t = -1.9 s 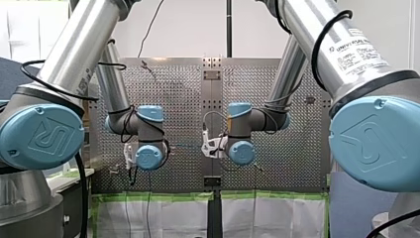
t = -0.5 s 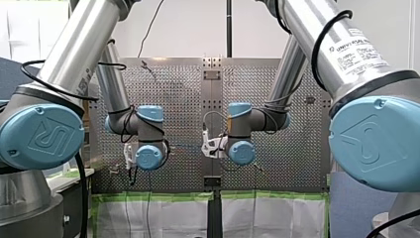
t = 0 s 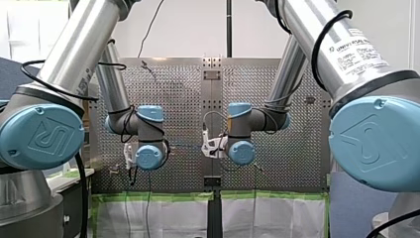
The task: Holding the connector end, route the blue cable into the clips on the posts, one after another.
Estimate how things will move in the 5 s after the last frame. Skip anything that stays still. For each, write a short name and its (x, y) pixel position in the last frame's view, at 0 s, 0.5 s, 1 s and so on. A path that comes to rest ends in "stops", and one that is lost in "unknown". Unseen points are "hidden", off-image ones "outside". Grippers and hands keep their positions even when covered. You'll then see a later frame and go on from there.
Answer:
blue cable: (160, 155) (160, 155) (160, 155) (160, 155) (160, 155) (160, 155) (159, 157) (158, 161) (158, 169) (157, 171) (153, 162)
robot's left gripper: (165, 145) (165, 145) (165, 145) (165, 145) (165, 145) (165, 145) (165, 145) (165, 145) (156, 163) (156, 169) (158, 158)
robot's right gripper: (224, 141) (224, 141) (224, 141) (224, 141) (224, 141) (224, 141) (221, 144) (221, 158) (221, 158) (219, 155) (221, 140)

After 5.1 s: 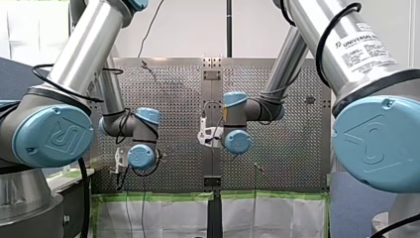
blue cable: (152, 160) (147, 153) (143, 146) (137, 137) (132, 132) (127, 128) (127, 123) (125, 119) (122, 117) (120, 114) (118, 113)
robot's left gripper: (156, 156) (153, 146) (150, 133) (150, 113) (149, 98) (141, 92) (140, 81) (138, 71) (136, 66) (134, 64) (132, 59)
robot's right gripper: (220, 135) (215, 105) (211, 109) (202, 105) (196, 97) (190, 84) (187, 75) (186, 77) (181, 69) (181, 63) (180, 65)

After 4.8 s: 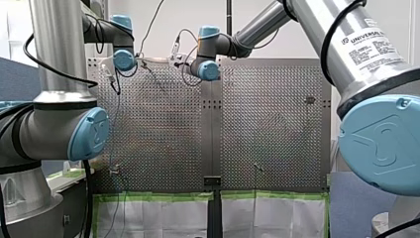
blue cable: (118, 112) (118, 114) (116, 114) (115, 114) (113, 115) stops
robot's left gripper: (132, 58) (132, 64) (131, 66) (130, 64) (131, 67) (133, 65) (133, 67) stops
robot's right gripper: (180, 63) (179, 67) (178, 65) (179, 63) (180, 63) (182, 63) (184, 65) (187, 69) (190, 64) (189, 71) (187, 68)

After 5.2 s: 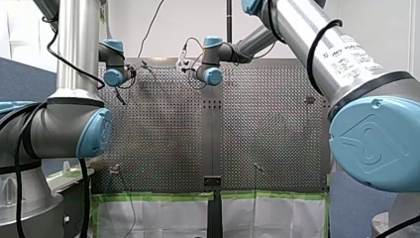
blue cable: (111, 116) (118, 117) (125, 118) (130, 117) stops
robot's left gripper: (134, 70) (131, 74) (131, 74) (137, 71) (143, 67) (138, 64) (139, 64) (140, 75) (140, 58) (141, 61) (140, 62)

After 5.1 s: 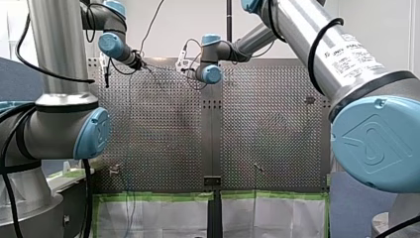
robot's left gripper: (140, 62) (141, 62) (145, 62) (148, 60) (151, 57) (162, 63) (169, 66) (161, 68) (158, 72) (157, 66) (156, 65)

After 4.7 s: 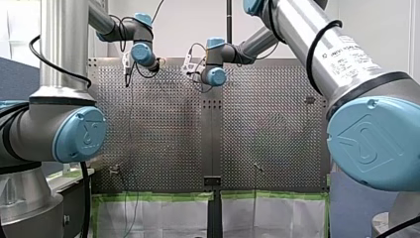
blue cable: (130, 116) (130, 116) (130, 116) (130, 116) (131, 117) (130, 113) (127, 106) (127, 101) (126, 95) (125, 87) (126, 79)
robot's left gripper: (157, 65) (155, 65) (155, 65) (156, 65) (159, 64) (167, 81) (175, 92) (180, 101) (187, 111) (194, 123) (200, 138)
robot's right gripper: (193, 75) (193, 75) (193, 75) (194, 75) (196, 82) (201, 92) (207, 104) (211, 122) (218, 131) (224, 137) (228, 143)

